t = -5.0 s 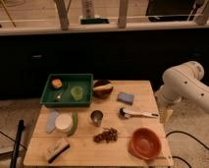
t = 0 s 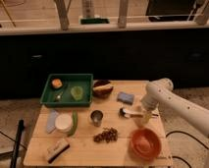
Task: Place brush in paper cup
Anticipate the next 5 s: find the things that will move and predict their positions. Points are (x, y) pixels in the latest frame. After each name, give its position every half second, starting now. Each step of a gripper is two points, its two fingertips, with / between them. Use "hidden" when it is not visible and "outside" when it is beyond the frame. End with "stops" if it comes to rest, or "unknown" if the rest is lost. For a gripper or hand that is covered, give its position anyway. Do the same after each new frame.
white dish brush with black bristles: (136, 114) (136, 114) (136, 114) (135, 113) (133, 111) (131, 110) (129, 108) (127, 106) (125, 105) (123, 103) (121, 102)
robot's right gripper: (145, 123)/(141, 104) (145, 122)/(142, 104) (145, 122)/(142, 104) (142, 119)/(140, 108) (142, 114)/(142, 113) (142, 113)/(142, 111) (139, 108)/(138, 107) (132, 105)/(132, 104) (134, 105)/(133, 104) (130, 103)/(129, 102) (125, 102)/(124, 101)

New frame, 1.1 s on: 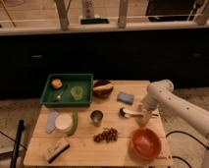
white dish brush with black bristles: (136, 114) (135, 112) (133, 111) (131, 109) (129, 108) (127, 106) (125, 105) (123, 103) (120, 102) (115, 102) (109, 103)
robot's right gripper: (145, 122)/(142, 105) (142, 118)/(140, 109) (142, 114)/(142, 113) (142, 112)/(141, 111) (137, 107)/(137, 106) (132, 105)/(132, 104) (132, 104)/(132, 103) (130, 103)/(129, 102) (125, 102)/(124, 101) (119, 102)/(118, 101) (114, 101)/(113, 100)

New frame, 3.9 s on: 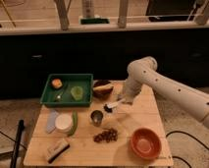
white dish brush with black bristles: (121, 102) (116, 102) (111, 103) (105, 104) (100, 104) (95, 105) (89, 106) (84, 106) (79, 107) (73, 108) (68, 109)
robot's right gripper: (125, 102)/(124, 101) (120, 102)/(119, 101) (116, 101)/(115, 100) (110, 101)/(109, 100) (105, 101)/(104, 100) (98, 102)/(97, 101) (89, 103)/(88, 102) (84, 105)/(83, 104) (78, 106)/(77, 106) (75, 107)/(73, 106) (71, 107)/(70, 107)

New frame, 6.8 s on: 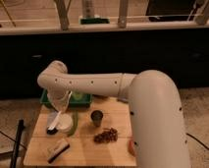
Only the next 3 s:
white dish brush with black bristles: (60, 113) (60, 116) (61, 118) (62, 118) (64, 122) (81, 133) (93, 140)
white paper cup: (64, 123) (64, 123) (64, 123) (64, 123) (63, 123) (67, 128) (71, 136)
robot's right gripper: (62, 112)/(61, 112) (62, 116)/(60, 116) (62, 118)/(61, 117) (67, 119)/(57, 117) (73, 120)/(51, 115) stops

